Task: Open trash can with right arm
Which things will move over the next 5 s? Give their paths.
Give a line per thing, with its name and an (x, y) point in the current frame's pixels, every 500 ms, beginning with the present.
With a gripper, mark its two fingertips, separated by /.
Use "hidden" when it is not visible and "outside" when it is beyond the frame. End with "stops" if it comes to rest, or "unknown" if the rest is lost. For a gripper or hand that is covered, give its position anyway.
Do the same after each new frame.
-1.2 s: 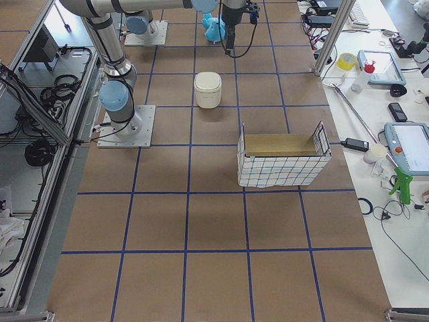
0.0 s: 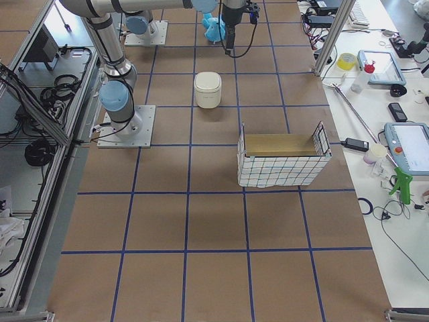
black gripper: (228, 54)/(228, 52) (225, 60)/(225, 58) (223, 65)/(223, 63) (220, 71)/(220, 69) (214, 76)/(215, 74) (210, 79)/(210, 77) (207, 80)/(207, 78) (208, 81)/(208, 79) stops

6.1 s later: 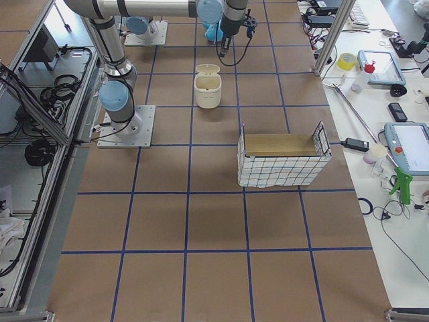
black gripper: (222, 56)/(222, 54) (224, 55)/(224, 53) (225, 55)/(225, 53) (227, 54)/(227, 52) (229, 55)/(229, 53) stops

